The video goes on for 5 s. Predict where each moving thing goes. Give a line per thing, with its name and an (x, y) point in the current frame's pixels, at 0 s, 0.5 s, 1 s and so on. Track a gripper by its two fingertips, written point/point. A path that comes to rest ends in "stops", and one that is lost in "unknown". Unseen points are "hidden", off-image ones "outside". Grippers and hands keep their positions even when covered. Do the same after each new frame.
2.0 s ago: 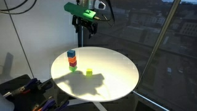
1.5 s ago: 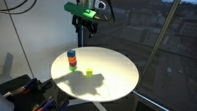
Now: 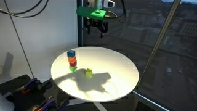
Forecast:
gripper: (101, 38)/(89, 34) (104, 39)/(93, 37) (105, 45)/(95, 42) (104, 51)/(95, 48) (105, 53)/(94, 52) (102, 56)/(92, 55) (100, 59)/(90, 58) (99, 59)/(90, 58) (98, 60)/(88, 59) (95, 64)/(85, 62) (94, 67)/(84, 66)

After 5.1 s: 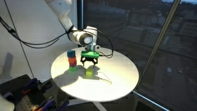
yellow-green cube: (89, 72) (89, 72) (89, 72) (89, 72) (89, 72) (90, 72) (90, 72) (90, 72) (90, 69) (90, 66) (89, 62)
gripper: (93, 67)/(84, 66) (93, 68)/(84, 67) (94, 69)/(85, 68) (94, 70)/(85, 69) (94, 71)/(86, 70) (94, 71)/(86, 70) (93, 72)/(88, 71) (93, 72)/(88, 71) (93, 70)/(88, 69) (93, 67)/(88, 66) (93, 62)/(87, 61)

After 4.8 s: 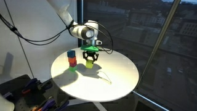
yellow-green cube: (90, 64) (89, 60) (89, 58) (88, 57) (89, 55) (90, 50) (89, 47) (86, 46) (84, 45) (82, 45) (78, 45)
gripper: (93, 64)/(87, 63) (92, 59)/(87, 58) (92, 57)/(86, 56) (92, 57)/(86, 56) (92, 56)/(87, 55) (94, 50)/(89, 49) (92, 47)/(87, 46) (88, 46)/(83, 45) (88, 45)/(82, 44) (85, 45)/(80, 44) (81, 45)/(76, 44)

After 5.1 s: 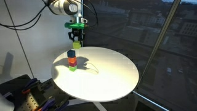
yellow-green cube: (77, 45) (75, 45) (75, 45) (75, 46) (74, 46) (72, 45) (71, 44) (70, 45) (70, 46) stops
gripper: (80, 45)/(75, 44) (78, 45)/(73, 44) (78, 45)/(73, 45) (78, 46)/(73, 45) (77, 46)/(72, 45) (75, 45)/(70, 44) (74, 44)/(69, 44) (74, 45)/(68, 44) (73, 46)/(68, 45) stops

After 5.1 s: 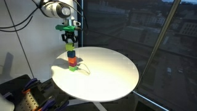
gripper: (73, 47)/(68, 46) (74, 48)/(68, 47) (75, 47)/(67, 46) (75, 47)/(66, 46) (74, 44)/(65, 43) (72, 42)/(63, 41) (70, 42)/(62, 40) (68, 41)/(60, 38) stops

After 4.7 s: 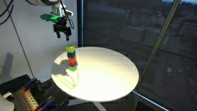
gripper: (67, 41)/(59, 38) (68, 41)/(60, 39) (69, 41)/(62, 39) (72, 41)/(64, 39) (74, 42)/(65, 40) (74, 43)/(66, 41) (74, 45)/(66, 43) (74, 46)/(65, 44) (74, 47)/(65, 45) stops

